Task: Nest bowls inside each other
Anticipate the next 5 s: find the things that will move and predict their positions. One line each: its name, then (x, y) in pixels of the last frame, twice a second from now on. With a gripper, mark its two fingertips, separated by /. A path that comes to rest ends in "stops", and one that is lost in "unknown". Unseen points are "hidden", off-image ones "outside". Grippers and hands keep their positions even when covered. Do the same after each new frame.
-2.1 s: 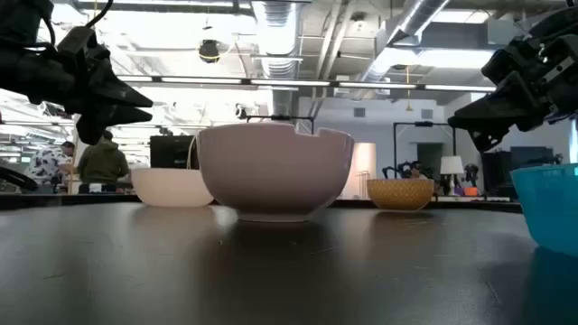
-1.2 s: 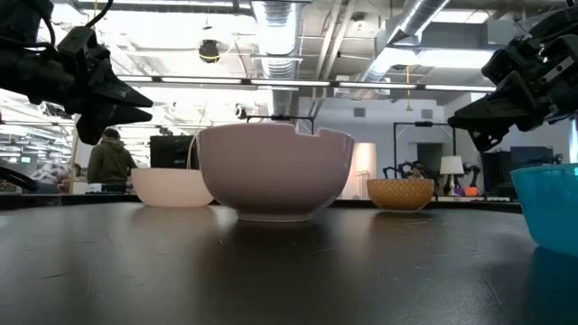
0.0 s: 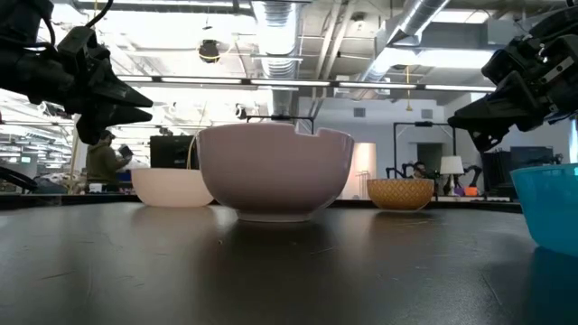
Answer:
translucent pale pink bowl: (175, 187) (175, 187) (175, 187) (175, 187) (175, 187) (175, 187) (178, 186) (193, 172) (219, 138) (246, 102) (274, 67)
left gripper: (153, 104)/(152, 117) (154, 101)/(152, 116) (156, 98)/(153, 116) (166, 81)/(161, 93) (162, 106)/(151, 111) (152, 113)/(140, 117) (150, 114)/(138, 119) (150, 116)/(139, 121) (152, 115)/(140, 120) (154, 112)/(143, 117) (156, 110)/(145, 115)
right gripper: (448, 121)/(454, 115) (447, 119)/(453, 112) (446, 116)/(452, 109) (390, 58)/(393, 57) (302, 71)/(307, 79) (237, 130)/(250, 134) (219, 163)/(232, 167) (224, 167)/(232, 170) (252, 134)/(260, 138) (288, 98)/(298, 104) (323, 61)/(336, 70)

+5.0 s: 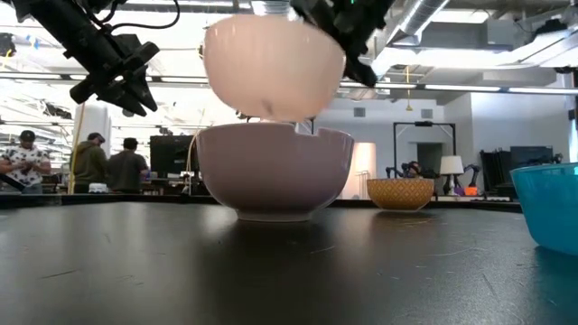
translucent pale pink bowl: (274, 67) (272, 115) (268, 128) (271, 143) (275, 157) stops
right gripper: (323, 61)/(336, 70) (315, 114)/(326, 122) (310, 123)/(321, 131) (307, 125)/(326, 134) (303, 116)/(326, 127) (310, 107)/(324, 119) (326, 125)/(334, 132) (329, 128)/(335, 132) (322, 123)/(328, 128) (312, 117)/(318, 121) (307, 109)/(312, 114)

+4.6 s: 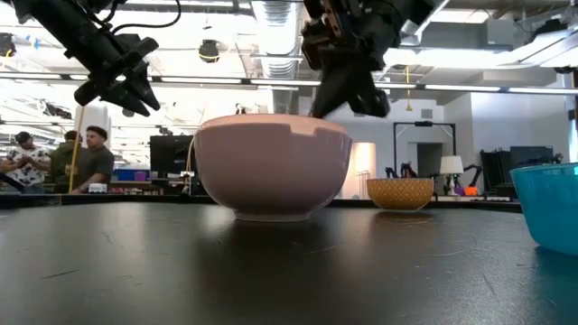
grey bowl: hidden hidden hidden hidden hidden hidden (168, 22) (265, 52) (270, 99) (273, 133) (270, 144)
left gripper: (160, 108)/(149, 116) outside outside outside outside outside outside (226, 50)/(222, 59) (240, 94)/(234, 100) (247, 127)/(241, 130) (246, 138)/(240, 140)
right gripper: (310, 116)/(316, 120) (306, 108)/(312, 113) (302, 100)/(307, 105) (299, 94)/(304, 100) (301, 97)/(307, 103) (311, 91)/(316, 96) (339, 65)/(344, 70) (376, 52)/(380, 57) (397, 64)/(402, 69) (407, 71)/(412, 76) (400, 68)/(405, 73)

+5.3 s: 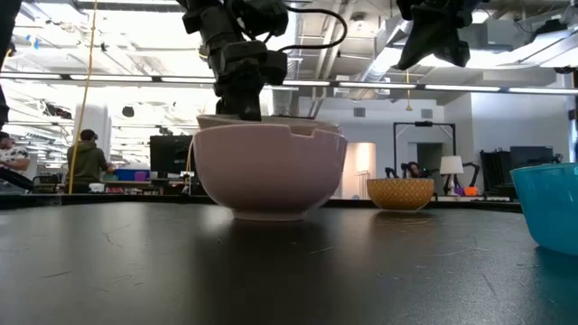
left gripper: (247, 141)/(240, 143) (251, 125)/(243, 127) (255, 132)/(246, 134) (252, 141)/(244, 143) (246, 142)/(238, 144) (239, 142)/(232, 144) (234, 144)/(227, 145) (244, 83)/(239, 99) (193, 112)/(185, 125) (182, 132)/(172, 144) (182, 132)/(172, 144)
right gripper: (396, 66)/(402, 70) (395, 63)/(399, 67) (356, 64)/(361, 69) (329, 76)/(334, 82) (325, 95)/(331, 101) (321, 114)/(327, 120) (320, 123)/(327, 128) (369, 71)/(375, 74) (404, 105)/(409, 110) (407, 159)/(419, 162) (411, 189)/(425, 192)

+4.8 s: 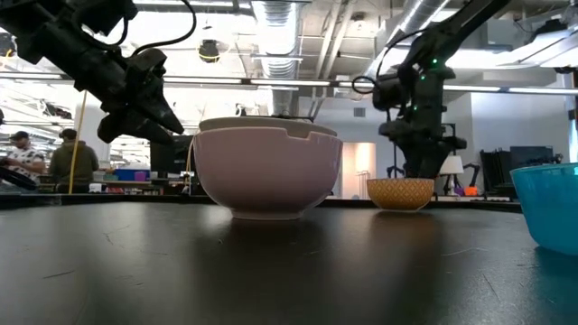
orange patterned bowl: (400, 194) (399, 194) (356, 125) (312, 55) (254, 35) (253, 84) (261, 119) hidden hidden hidden hidden
right gripper: (408, 187)/(426, 190) (415, 193)/(423, 195) (377, 135)/(380, 142) (339, 77)/(337, 89) (291, 59)/(287, 73) (288, 98)/(291, 111) (293, 128)/(299, 136) (289, 143)/(297, 149) (280, 152)/(288, 156) (278, 144)/(296, 150) (293, 128)/(312, 134)

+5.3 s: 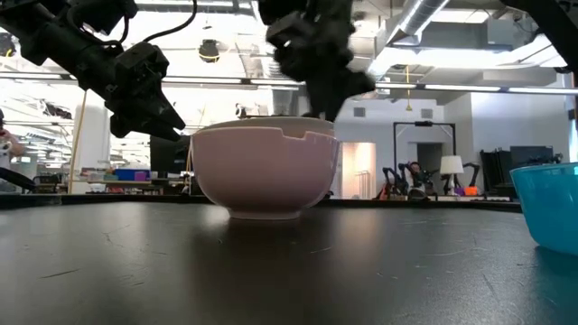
teal plastic bowl: (569, 209) (569, 209) (569, 209) (569, 209) (514, 141) (368, 52) (258, 82) (263, 112) (269, 125) stops
right gripper: (316, 120)/(329, 125) (420, 125)/(433, 126) (524, 129)/(537, 126) (553, 206)/(576, 200) (527, 136)/(536, 139) (403, 43)/(414, 50) (288, 92)/(295, 100) (289, 120)/(296, 125) (294, 130)/(302, 134) stops

